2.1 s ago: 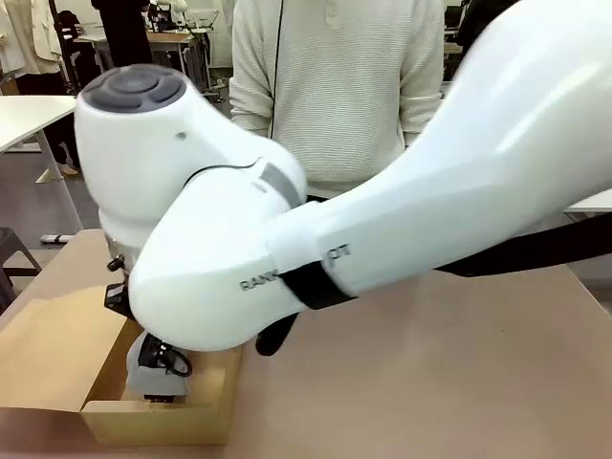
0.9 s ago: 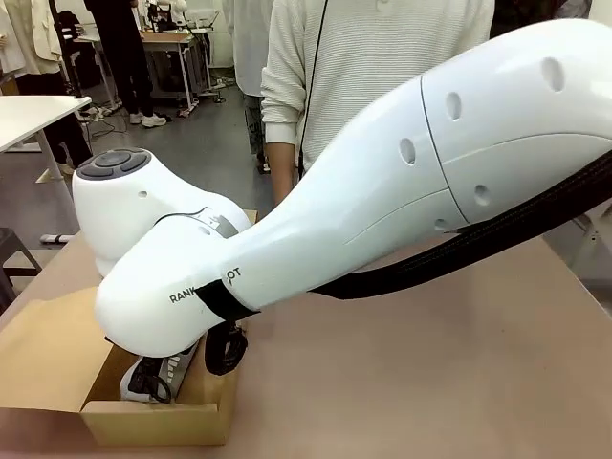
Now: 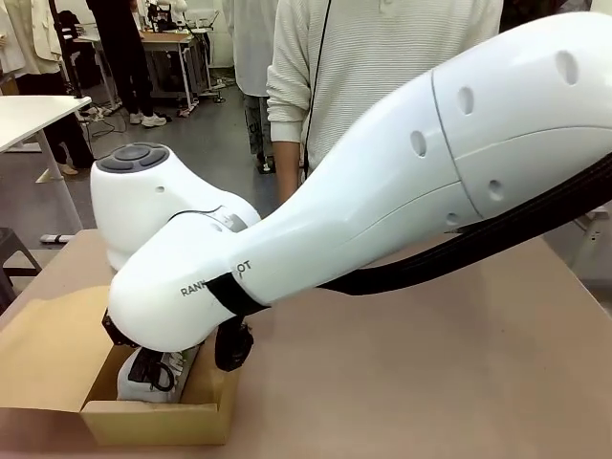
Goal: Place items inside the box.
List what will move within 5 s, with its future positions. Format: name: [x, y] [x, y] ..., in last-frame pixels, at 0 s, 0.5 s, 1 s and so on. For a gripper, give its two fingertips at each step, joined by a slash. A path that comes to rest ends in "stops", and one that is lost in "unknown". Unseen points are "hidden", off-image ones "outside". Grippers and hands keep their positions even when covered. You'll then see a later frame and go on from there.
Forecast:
light blue-grey fabric pouch: [163, 360] [180, 355] [198, 355] stops
robot's right gripper: [193, 356]/[135, 354] [217, 342]/[159, 335] [226, 349]/[170, 330] [219, 346]/[162, 326] [207, 250]/[161, 201] [324, 267]/[300, 212] [324, 267]/[300, 212] [324, 267]/[300, 212] [402, 253]/[399, 188] [532, 275]/[547, 201] [537, 292]/[548, 221]

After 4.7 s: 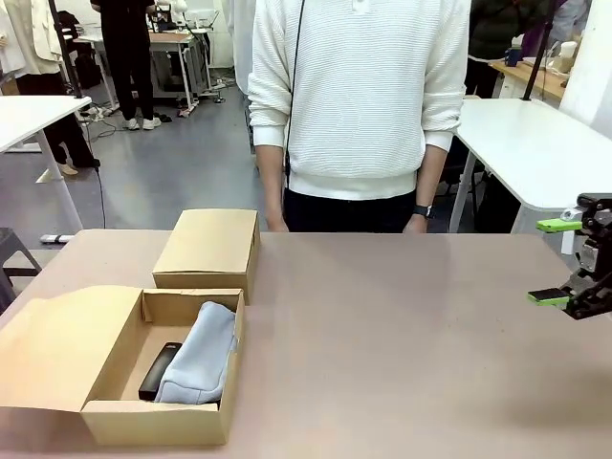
robot's left gripper: outside outside outside outside outside/[2, 236] outside/[2, 247] outside outside [14, 358]/[30, 314] [23, 355]/[42, 310] [2, 360]/[25, 312]
robot's right gripper: [536, 298]/[544, 229] [537, 290]/[549, 219] stops

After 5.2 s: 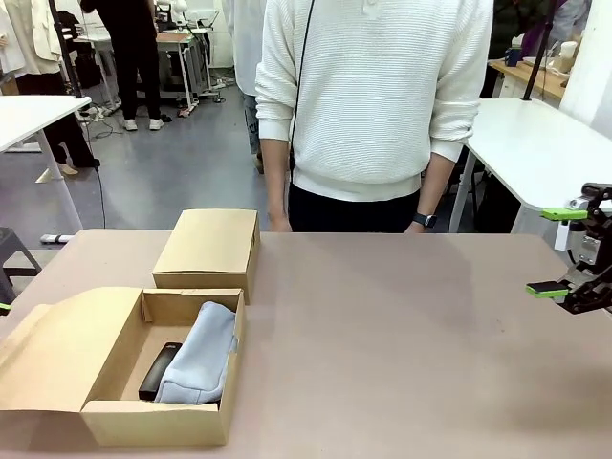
cardboard box with hinged lid: [124, 366] [124, 366] [124, 365] [124, 365] [124, 365] [123, 360] [122, 354] [126, 351] [132, 347] [139, 343] [152, 351]
robot's left gripper: outside/[15, 315] outside outside outside outside [12, 385]/[37, 331] [4, 363]/[28, 309] [11, 335]/[35, 280] [70, 330]/[101, 278] [108, 304]/[129, 264] [141, 293]/[159, 258]

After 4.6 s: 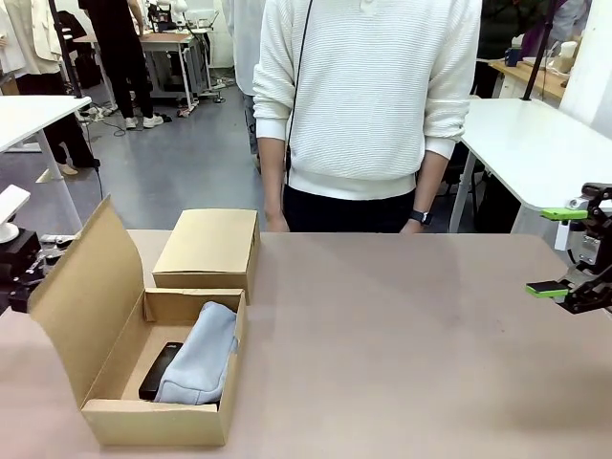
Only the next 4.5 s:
cardboard box with hinged lid: [141, 342] [154, 353] [165, 360] stops
robot's left gripper: [114, 299]/[133, 260] [148, 295]/[165, 260] [194, 312]/[206, 275] [193, 311]/[207, 275] [205, 316]/[219, 280] [217, 339]/[228, 303] [203, 312]/[218, 277] [109, 228]/[141, 233] [86, 227]/[104, 259] [87, 219]/[108, 251]

